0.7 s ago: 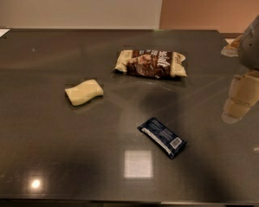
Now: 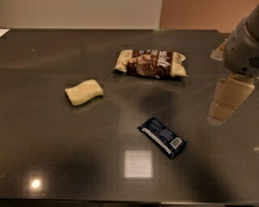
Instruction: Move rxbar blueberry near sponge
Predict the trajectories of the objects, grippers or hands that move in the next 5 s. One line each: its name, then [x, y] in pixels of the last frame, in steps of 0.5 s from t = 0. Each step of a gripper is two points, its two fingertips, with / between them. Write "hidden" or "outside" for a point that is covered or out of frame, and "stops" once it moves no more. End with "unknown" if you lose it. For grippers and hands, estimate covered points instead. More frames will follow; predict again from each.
dark blue rxbar blueberry bar: [162, 137] [162, 137] [162, 137] [162, 137] [162, 138] [162, 139] [162, 141] [160, 135] [158, 129] [153, 121] [142, 109]
robot gripper: [214, 123]/[213, 57] [197, 129]/[200, 64] [180, 139]/[189, 78] [170, 150]/[181, 96] [165, 155]/[175, 110] [162, 157]/[170, 123] [159, 158]/[166, 135] [158, 146]/[163, 129] [157, 134]/[161, 124] [153, 121]/[156, 116] [141, 109]/[143, 105]

